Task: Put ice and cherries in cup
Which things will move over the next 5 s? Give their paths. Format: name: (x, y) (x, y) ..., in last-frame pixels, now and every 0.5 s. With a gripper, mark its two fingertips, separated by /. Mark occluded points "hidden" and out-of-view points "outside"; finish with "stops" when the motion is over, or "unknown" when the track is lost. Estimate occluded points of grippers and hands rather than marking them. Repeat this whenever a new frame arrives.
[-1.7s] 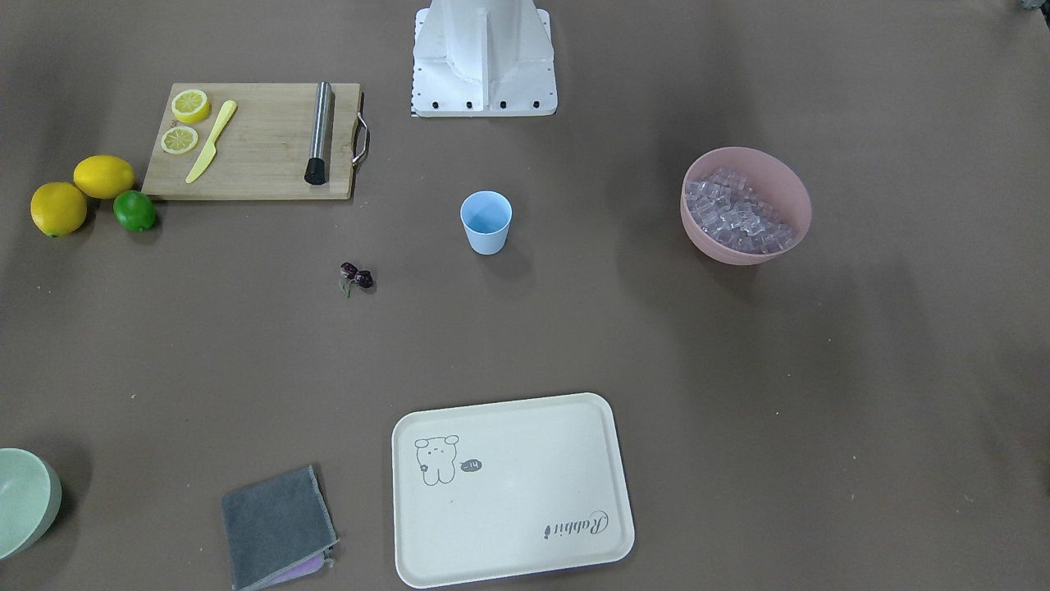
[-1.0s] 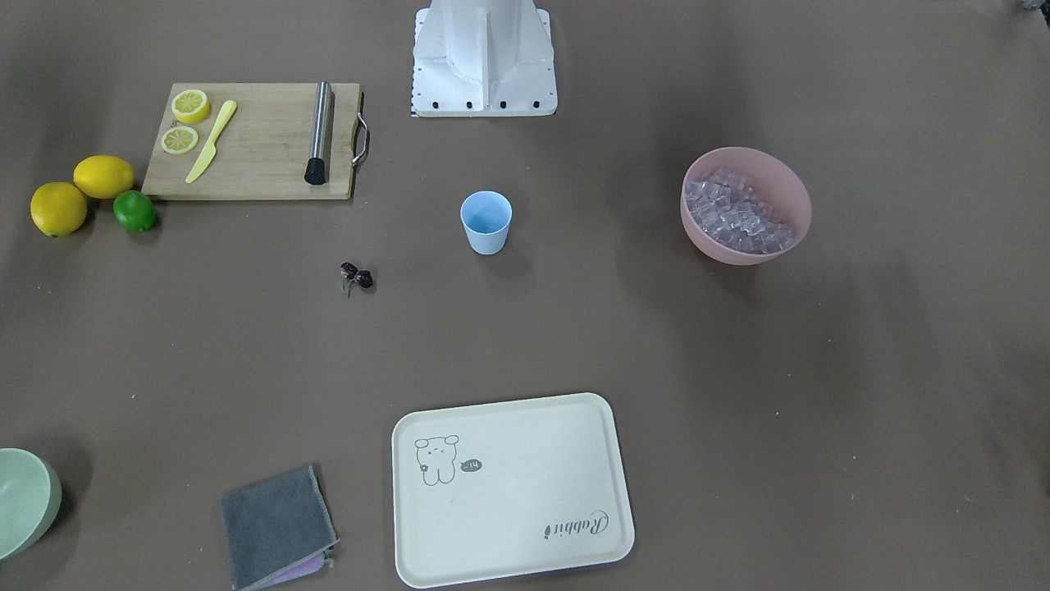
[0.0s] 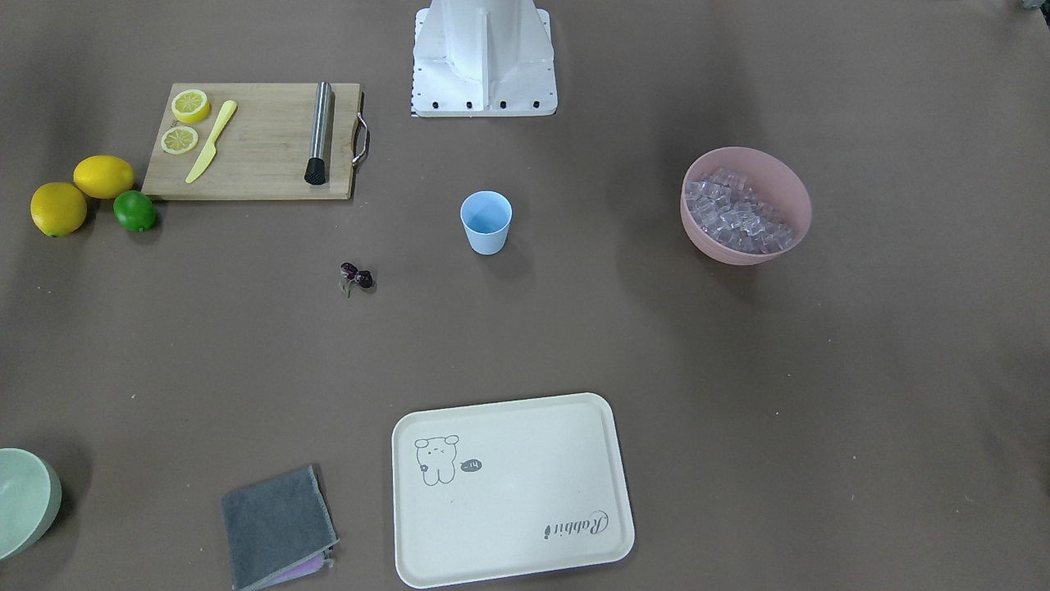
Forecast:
robot's left gripper: outside outside outside (989, 169)/(937, 138) (859, 205)/(806, 180) (787, 212)/(728, 197) (783, 219)/(726, 207) (776, 223)/(721, 211) (773, 224)/(719, 213) (770, 226)/(720, 216) (762, 226)/(718, 217)

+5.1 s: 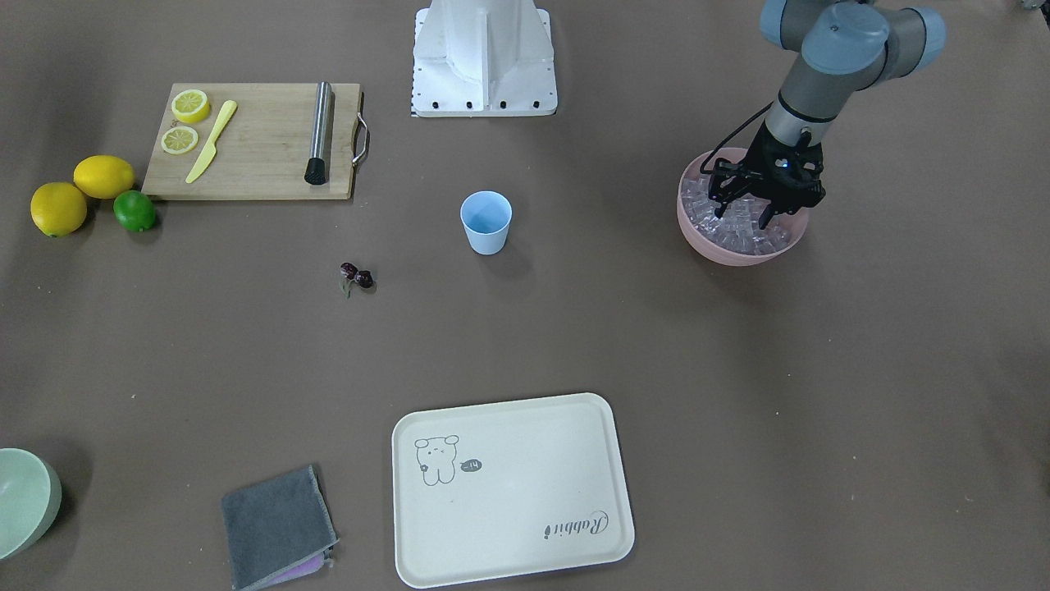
clear ice cube: (732, 222) (732, 222) (732, 223) (732, 223) (732, 222) (734, 209) (721, 200) (677, 196) (607, 194) (537, 192) (486, 190)
clear ice cube: (748, 227) (747, 227) (747, 227) (746, 227) (747, 225) (749, 212) (736, 203) (692, 200) (623, 197) (553, 195) (502, 193)
robot's left gripper: (760, 226)/(718, 217) (755, 226)/(721, 219) (756, 226)/(722, 219) (753, 227)/(724, 221) (751, 226)/(724, 220) (750, 218)/(722, 212) (750, 199)/(721, 190) (692, 200)/(663, 190) (589, 203)/(560, 193) (515, 195)/(486, 186) (508, 194)/(479, 185)

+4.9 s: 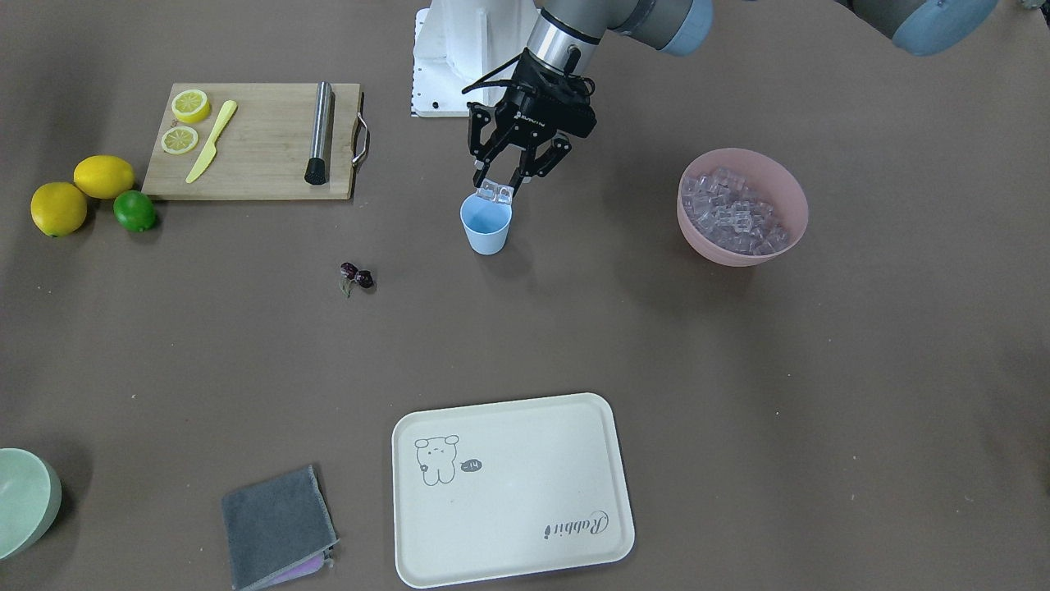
clear ice cube: (487, 190) (484, 189) (480, 187) (480, 199) (480, 215) (481, 227) stops
clear ice cube: (504, 194) (499, 192) (495, 191) (493, 202) (491, 217) (491, 228) stops
robot's left gripper: (508, 194)/(479, 185) (506, 191)/(477, 182) (503, 185)/(474, 175) (511, 184)/(467, 169) (525, 187)/(472, 169) (600, 180)/(541, 162) (683, 186)/(624, 169) (748, 186)/(694, 167) (759, 194)/(722, 180) (742, 192)/(709, 178) (727, 190)/(695, 176)

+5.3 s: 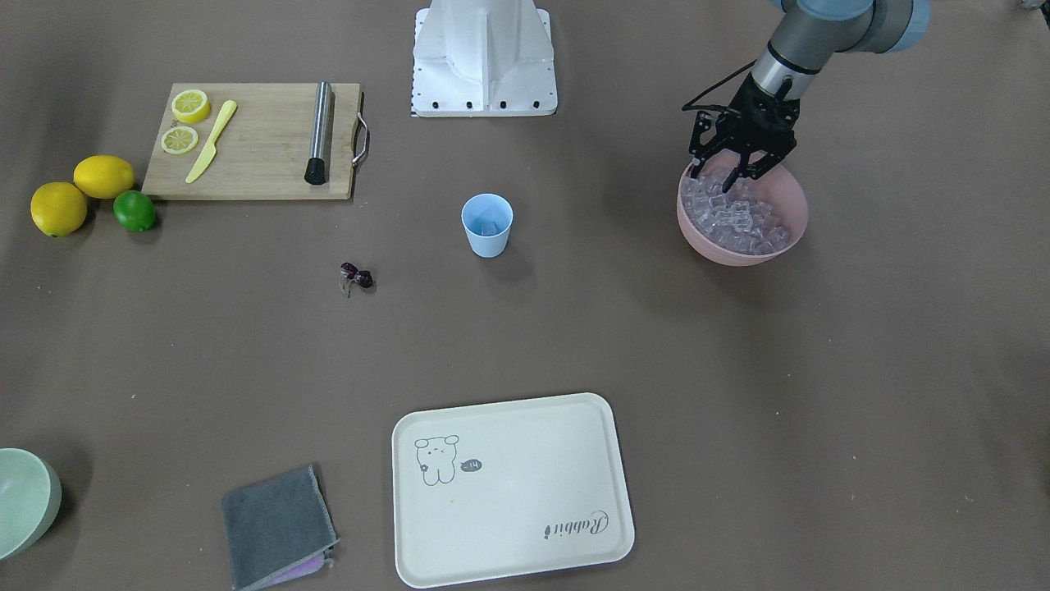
clear ice cube: (710, 189) (709, 188) (705, 187) (661, 183) (617, 180) (539, 193) (490, 213) (487, 230) stops
robot's left gripper: (724, 190)/(694, 178) (722, 191)/(696, 180) (717, 190)/(700, 182) (708, 179)/(690, 171) (632, 179)/(614, 170) (533, 197)/(515, 189) (496, 208)/(477, 199) (511, 210)/(473, 193) (541, 206)/(486, 184) (643, 185)/(581, 166) (833, 189)/(763, 168)

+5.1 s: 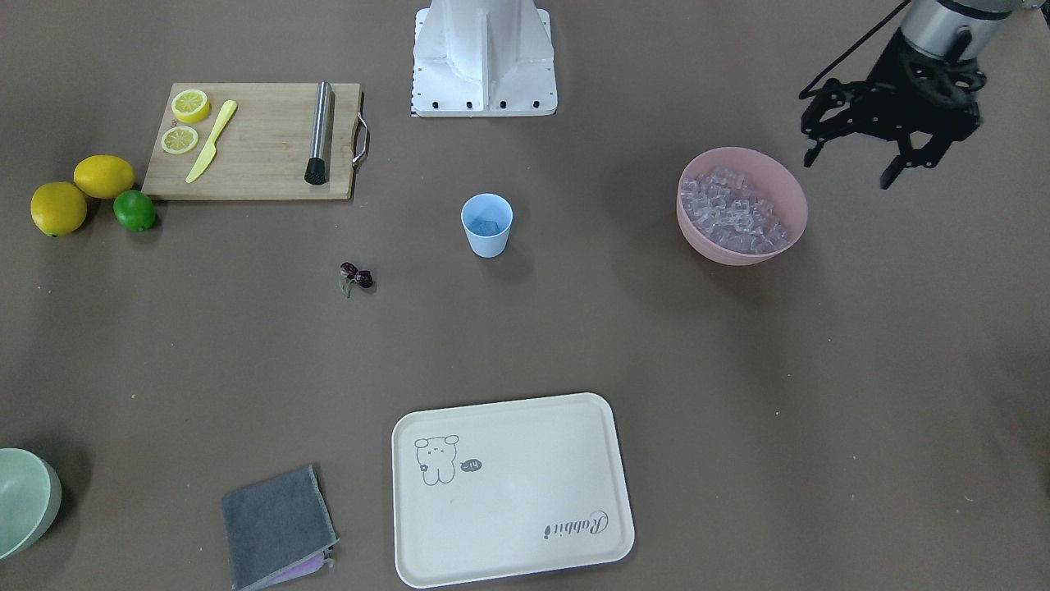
robot's left gripper: (877, 186)/(807, 165) (1036, 161)/(965, 150) outside/(1044, 151) outside stops
robot's right gripper: outside (76, 256)/(9, 256) (228, 251)/(165, 248) (326, 243)/(268, 238) (367, 267)/(311, 260) (373, 290)/(329, 284) (363, 293)/(330, 287) (362, 293)/(334, 288) (366, 297)/(338, 291) (372, 291)/(346, 285) (371, 288)/(350, 284)

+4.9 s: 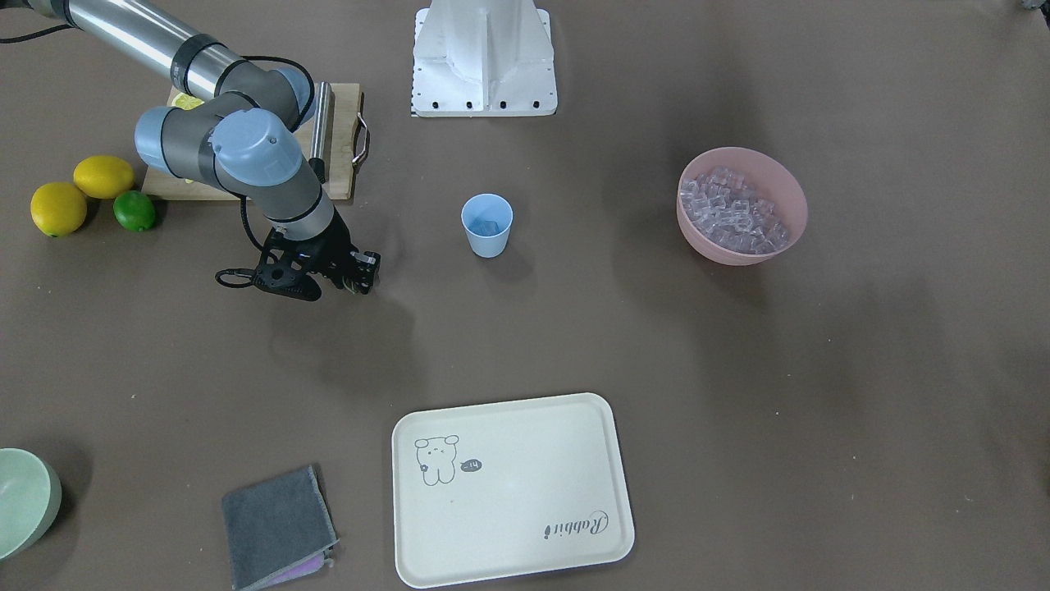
pair of dark cherries: (364, 274) (368, 265) (372, 255) (407, 226) (446, 218) (484, 222) (495, 224) stops
robot's right gripper: (372, 289)/(349, 284) (363, 287)/(359, 286) (370, 273)/(369, 273) (400, 242)/(399, 242) (461, 218)/(460, 218) (489, 218)/(485, 217) (507, 217)/(469, 208) (446, 218)/(386, 202) (215, 246)/(136, 238) outside outside

